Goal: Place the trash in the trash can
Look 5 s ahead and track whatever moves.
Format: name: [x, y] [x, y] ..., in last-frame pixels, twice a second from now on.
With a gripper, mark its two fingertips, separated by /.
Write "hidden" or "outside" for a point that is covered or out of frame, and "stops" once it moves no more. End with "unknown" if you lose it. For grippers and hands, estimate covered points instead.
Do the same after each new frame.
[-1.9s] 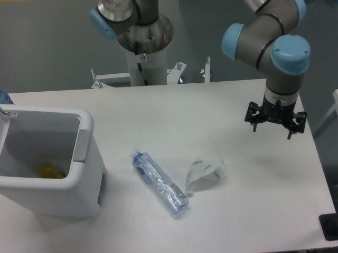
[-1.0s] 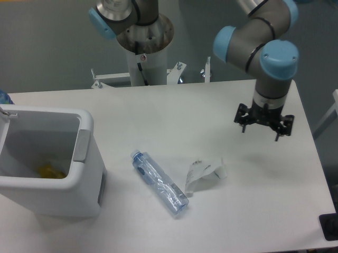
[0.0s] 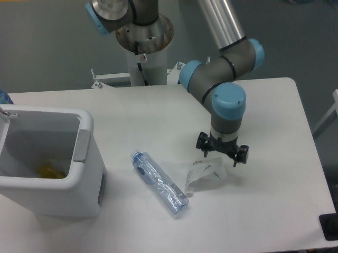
crumpled white wrapper: [205, 174] [200, 176] [217, 182] [228, 188] [217, 189] [155, 171] [89, 149] [52, 148] [54, 168] [54, 172] [54, 172]
gripper: [234, 165]/[207, 156] [218, 166]/[209, 163] [221, 167]/[221, 167] [227, 171]/[227, 171] [220, 177]/[220, 177] [162, 165]/[162, 165] [93, 140]/[93, 140] [59, 122]/[52, 119] [74, 125]/[37, 109] [142, 149]/[97, 140] [215, 168]/[176, 168]

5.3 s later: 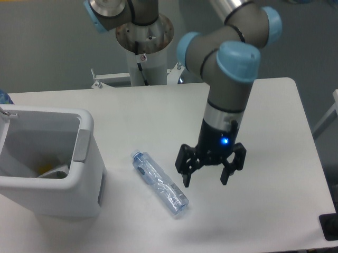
clear plastic bottle: [161, 183] [161, 183] [161, 183] [161, 183] [161, 183] [162, 181] [165, 180] [168, 181] [171, 182] [176, 182] [171, 178]
gripper: [223, 182]/[188, 184] [213, 191]/[183, 194] [208, 193]/[182, 203] [194, 196]/[168, 206] [193, 195]/[168, 206] [192, 198]/[173, 207] [192, 200]/[174, 209] [195, 203]/[177, 212] [196, 205]/[181, 212] [206, 202]/[189, 210] [214, 200]/[195, 207]

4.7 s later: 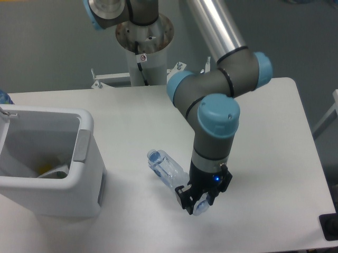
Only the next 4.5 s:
clear plastic bottle: [178, 181] [168, 176] [157, 171] [109, 167] [60, 163] [23, 159] [29, 154] [34, 152] [36, 152] [38, 151]
gripper: [208, 203]/[191, 210] [213, 196]/[192, 202] [187, 188]/[157, 190] [120, 163]/[85, 158] [51, 176]/[17, 167] [25, 184]/outside [33, 180]/outside [94, 187]/[43, 174] [190, 187]/[149, 185] [244, 174]/[209, 178]

